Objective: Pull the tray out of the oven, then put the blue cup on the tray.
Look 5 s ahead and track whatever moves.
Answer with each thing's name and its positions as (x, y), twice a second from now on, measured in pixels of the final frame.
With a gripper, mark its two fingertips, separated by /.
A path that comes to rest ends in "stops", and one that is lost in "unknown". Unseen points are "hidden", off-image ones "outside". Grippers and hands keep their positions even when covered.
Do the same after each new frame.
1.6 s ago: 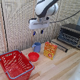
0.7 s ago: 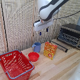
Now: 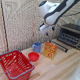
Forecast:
dark oven tray: (72, 36) (72, 36) (72, 36) (72, 36) (72, 36) (72, 36) (72, 36) (72, 36) (72, 36) (71, 36) (69, 37)
gripper: (53, 30)/(48, 35) (57, 29)/(52, 34) (58, 30)/(54, 35) (61, 31)/(57, 36) (65, 34)/(61, 39) (69, 34)/(65, 39) (71, 36)/(67, 40) (71, 37)/(67, 41) (70, 37)/(69, 38) (67, 38)/(67, 38) (64, 39)/(64, 40)

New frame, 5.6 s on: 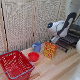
gripper: (63, 38)/(62, 40) (64, 31)/(60, 36) (61, 30)/(56, 34) (59, 31)/(53, 33) (56, 33)/(50, 35) (51, 33)/(45, 35) (47, 35)/(41, 36) (45, 35)/(39, 35) (46, 35)/(39, 34) (47, 36)/(41, 35) (48, 40)/(41, 40)

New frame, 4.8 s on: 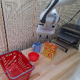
blue cup: (37, 47) (37, 47) (37, 47) (38, 47) (39, 47) (39, 47) (40, 43) (42, 37) (46, 29) (50, 25) (55, 25)
gripper: (48, 38)/(41, 38) (48, 42)/(42, 42) (48, 47)/(41, 47) (47, 48)/(41, 48) (46, 48)/(42, 48) (44, 48)/(43, 48) (45, 46)/(44, 46) (47, 38)/(46, 38) (50, 30)/(50, 30) (55, 27)/(54, 27) (60, 27)/(60, 27)

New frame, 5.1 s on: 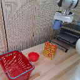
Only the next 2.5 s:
blue cup: (57, 25) (61, 24) (64, 26) (63, 28) (62, 31) (64, 34)
gripper: (61, 27)/(61, 27) (66, 25)/(66, 25) (69, 26)/(69, 26) (68, 28)/(68, 28) (68, 32)/(67, 32) (70, 34)/(69, 34)

